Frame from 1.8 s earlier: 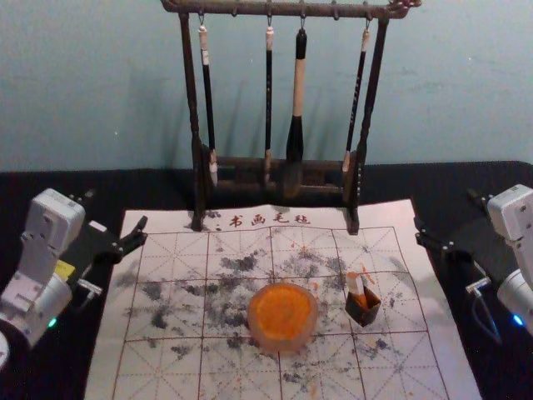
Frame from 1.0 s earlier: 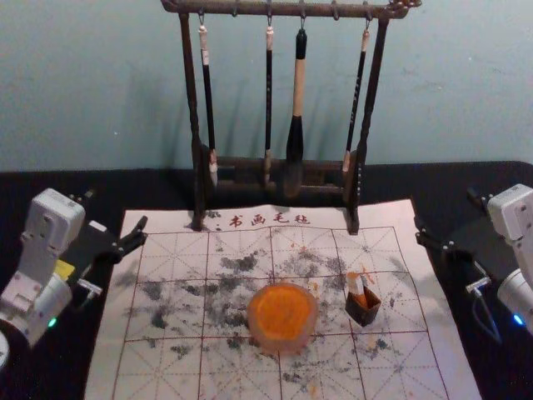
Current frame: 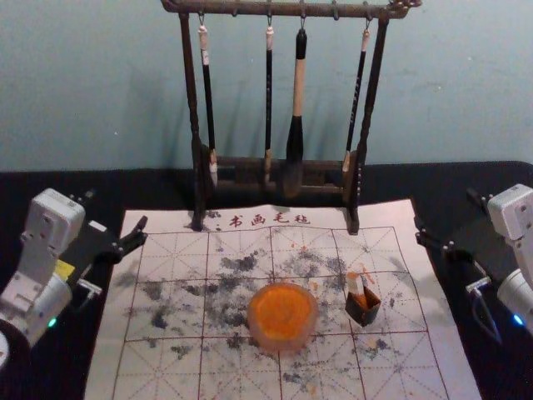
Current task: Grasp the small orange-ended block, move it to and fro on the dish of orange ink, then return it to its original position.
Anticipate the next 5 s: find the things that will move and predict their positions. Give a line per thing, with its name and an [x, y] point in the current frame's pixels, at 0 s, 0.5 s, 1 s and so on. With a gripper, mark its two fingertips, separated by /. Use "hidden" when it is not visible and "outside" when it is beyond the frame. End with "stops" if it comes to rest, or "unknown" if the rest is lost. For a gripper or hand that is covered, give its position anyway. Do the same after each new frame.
orange-ended ink block: [357, 294] [357, 294] [357, 294] [357, 294] [357, 294] [357, 294] [357, 294] [357, 294] [357, 294] [360, 285] [364, 274]
robot's right gripper: [420, 217]/[468, 191] [411, 211]/[459, 183] [368, 242]/[411, 210] [343, 284]/[380, 250] [334, 291]/[369, 257] [332, 292]/[367, 259] [332, 292]/[367, 259] [337, 286]/[360, 264] [348, 279]/[354, 273] [349, 278]/[353, 274] [355, 270]/[358, 267]

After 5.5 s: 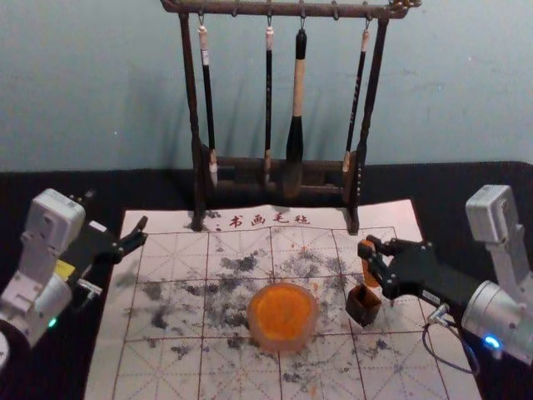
orange-ended ink block: [369, 263] [352, 252] [324, 244] [308, 253] [289, 277] [281, 296] [273, 306] [267, 302] [263, 296] [276, 293] [283, 307]
robot's right gripper: [364, 244]/[368, 240] [352, 227]/[356, 223] [321, 224]/[324, 221] [305, 237]/[308, 233] [285, 261]/[289, 256] [277, 280]/[279, 275] [267, 292]/[270, 287] [258, 294]/[260, 288] [256, 281]/[259, 276] [272, 272]/[274, 268] [281, 296]/[283, 291]

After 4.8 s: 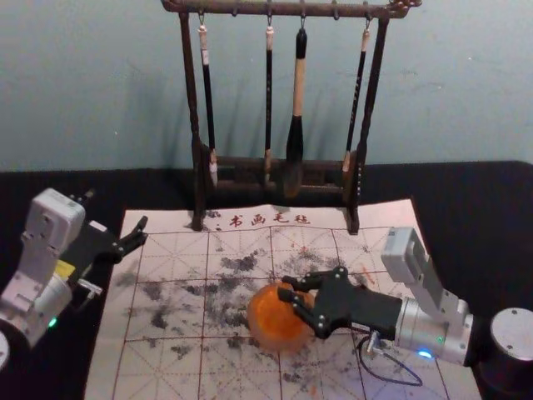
orange-ended ink block: [286, 301] [277, 317] [275, 305] [275, 295] [281, 302] [273, 311] [266, 303] [267, 288] [272, 302] [276, 316] [267, 303]
robot's right gripper: [281, 287]/[284, 282] [272, 304]/[274, 299] [262, 298]/[264, 292] [270, 277]/[272, 272] [282, 285]/[285, 280] [268, 299]/[270, 293] [253, 290]/[255, 284] [263, 272]/[265, 267] [286, 280]/[288, 275] [269, 304]/[272, 298] [255, 292]/[257, 287]

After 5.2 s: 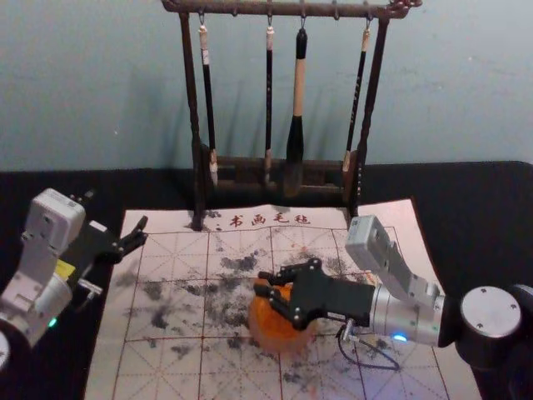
orange-ended ink block: [264, 298] [284, 294] [288, 296] [319, 266] [339, 264] [353, 270] [368, 277] [367, 282] [364, 285] [367, 279] [368, 276]
robot's right gripper: [258, 282]/[260, 277] [279, 275]/[282, 270] [282, 289]/[284, 283] [315, 245]/[319, 240] [365, 240]/[369, 236] [376, 253]/[380, 249] [370, 259]/[374, 255] [365, 264]/[369, 260] [362, 267]/[365, 263] [366, 257]/[370, 253] [366, 257]/[370, 254]

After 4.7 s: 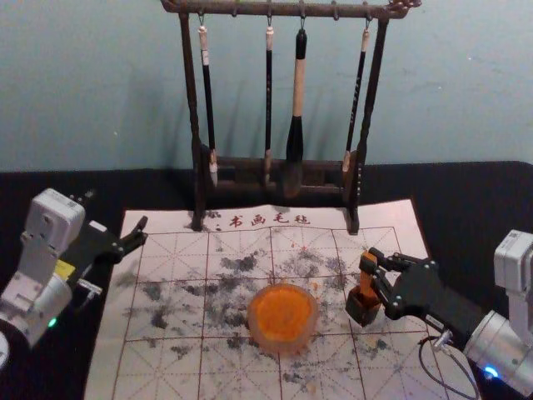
orange-ended ink block: [368, 276] [368, 276] [368, 276] [369, 278] [370, 281] [370, 284] [365, 288] [363, 292] [362, 296] [362, 298] [366, 294]
robot's right gripper: [366, 256]/[370, 253] [366, 257]/[370, 253] [366, 257]/[370, 253] [364, 264]/[368, 261] [370, 268]/[374, 264] [370, 267]/[374, 263] [365, 271]/[368, 268] [362, 277]/[366, 273] [361, 284]/[365, 281] [362, 284]/[365, 281] [353, 288]/[369, 274]

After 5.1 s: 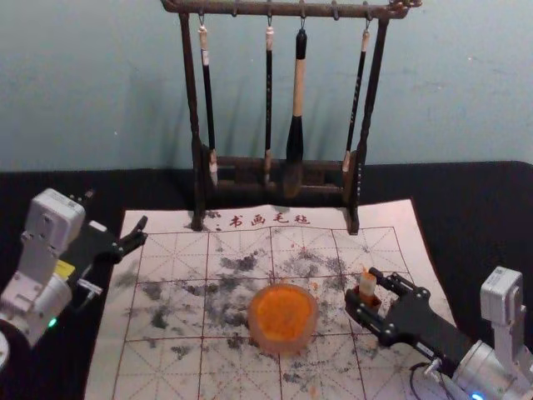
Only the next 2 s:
robot's right gripper: [351, 290]/[370, 272] [344, 298]/[378, 265] [345, 292]/[382, 258] [410, 241]/[460, 212] [433, 263]/[485, 242]

